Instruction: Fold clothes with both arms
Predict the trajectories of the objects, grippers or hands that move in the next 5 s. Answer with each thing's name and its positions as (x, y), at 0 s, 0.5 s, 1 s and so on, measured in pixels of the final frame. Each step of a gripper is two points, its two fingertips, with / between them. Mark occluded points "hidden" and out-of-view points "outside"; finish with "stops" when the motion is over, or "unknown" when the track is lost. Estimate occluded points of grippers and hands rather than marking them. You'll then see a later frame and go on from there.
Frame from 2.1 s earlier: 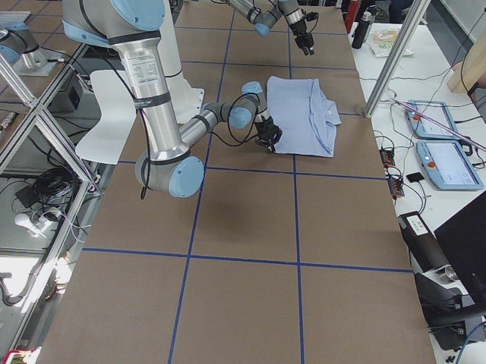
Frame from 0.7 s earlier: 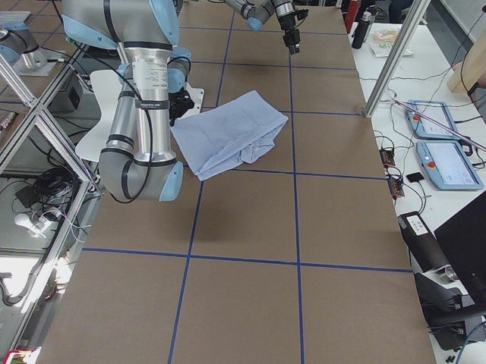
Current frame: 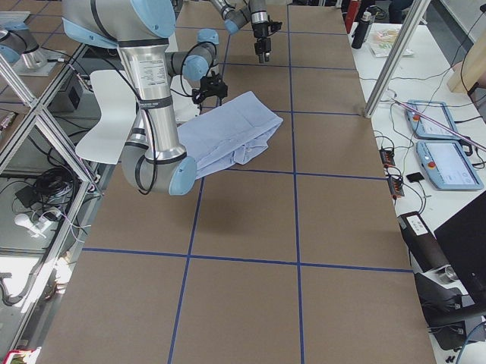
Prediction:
light blue shirt: (224, 133) (224, 133) (224, 133) (224, 133) (225, 133) (232, 128) (256, 117) (269, 111) (273, 110) (277, 108) (279, 108)
robot's left gripper: (262, 64)/(267, 63) (247, 81)/(253, 81) (243, 91)/(247, 93) (243, 94)/(247, 96) (244, 95)/(247, 96) (252, 92)/(253, 92) (282, 82)/(282, 82) (317, 80)/(317, 80) (327, 74)/(328, 75) (316, 55)/(319, 56) (304, 45)/(306, 45)
robot's right gripper: (218, 106)/(201, 110) (265, 109)/(248, 117) (282, 117)/(265, 127) (284, 125)/(267, 134) (284, 127)/(268, 136) (286, 128)/(269, 137) (286, 128)/(269, 137) (286, 125)/(270, 135) (281, 117)/(267, 127) (270, 105)/(258, 117) (253, 105)/(249, 117)

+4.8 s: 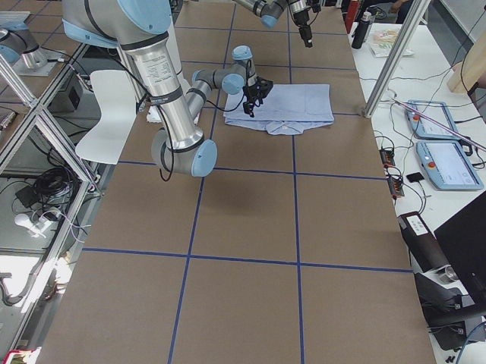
robot's left gripper: (308, 48)/(311, 48) (302, 43)/(304, 44) (300, 43)/(302, 43) stops
robot's right gripper: (261, 104)/(253, 117) (245, 106)/(244, 116) (237, 111)/(241, 119) (236, 113)/(241, 121) (235, 117)/(241, 124) (235, 123)/(242, 130) (232, 126)/(238, 133) (240, 118)/(246, 125) (248, 120)/(254, 127) (255, 130)/(261, 137) (259, 132)/(264, 140)

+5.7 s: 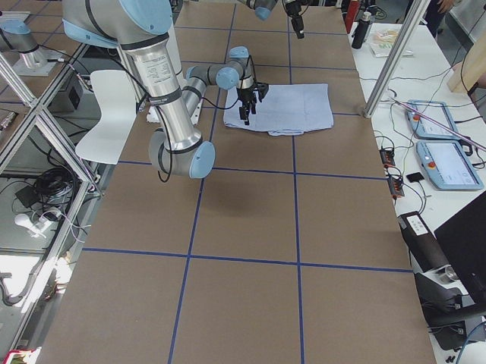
robot's left gripper: (300, 39)/(303, 39) (300, 39)/(303, 39) (300, 39)/(303, 39) (300, 39)/(303, 39) (301, 38)/(303, 38) (301, 37)/(303, 37) (301, 37)/(303, 37) (300, 37)/(303, 36) (287, 42)/(291, 40) (259, 67)/(265, 66) (236, 83)/(243, 84)
robot's right gripper: (254, 115)/(248, 125) (247, 110)/(234, 119) (242, 115)/(228, 121) (238, 118)/(224, 124) (236, 120)/(222, 125) (235, 122)/(226, 126) (232, 124)/(230, 124) (232, 120)/(232, 120) stops

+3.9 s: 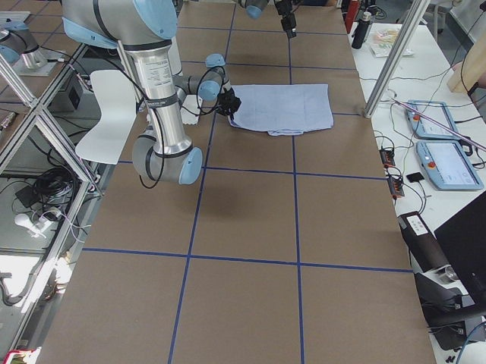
light blue shirt: (279, 108) (279, 108) (279, 108) (279, 108) (278, 107) (276, 106) (276, 105) (276, 103) (280, 102) (286, 102) (289, 102)
robot's left gripper: (291, 40)/(295, 38) (264, 63)/(270, 62) (239, 82)/(245, 82) (230, 87)/(236, 88) (228, 89)/(233, 89) (231, 87)/(231, 87) (225, 66)/(225, 66) (249, 57)/(249, 57) (275, 60)/(275, 60) (291, 67)/(291, 67) (305, 76)/(305, 76)
robot's right gripper: (233, 119)/(232, 119) (232, 120)/(232, 120) (232, 120)/(232, 120) (232, 120)/(232, 120) (232, 120)/(232, 120) (232, 119)/(232, 119) (229, 105)/(229, 105) (252, 100)/(251, 100) (283, 98)/(282, 98) (299, 101)/(298, 101) (307, 111)/(306, 111)

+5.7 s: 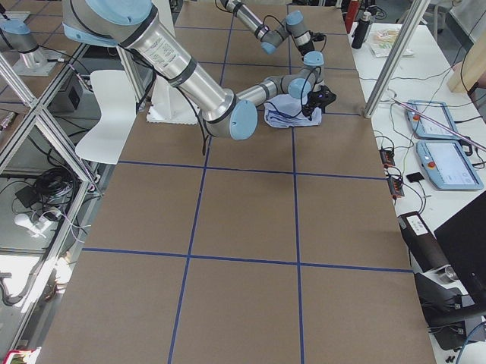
robot's left gripper: (315, 74)/(320, 74) (314, 60)/(317, 61) (310, 43)/(310, 45) (308, 20)/(305, 24) (305, 1)/(301, 5) outside/(288, 2) outside/(282, 3) outside/(278, 3) stops
robot's right gripper: (322, 114)/(311, 120) (328, 120)/(316, 130) (330, 143)/(321, 156) (324, 178)/(321, 197) (297, 215)/(297, 238) (274, 233)/(275, 259) (262, 243)/(262, 270) (258, 244)/(259, 271) (256, 246)/(257, 273) (255, 248)/(256, 275) (254, 252)/(253, 279)

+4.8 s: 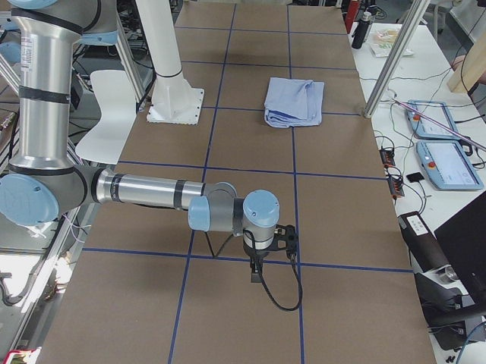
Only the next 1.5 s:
robot's right gripper: (255, 249)/(255, 276) (255, 252)/(254, 280) (263, 243)/(262, 270) (261, 237)/(260, 264)

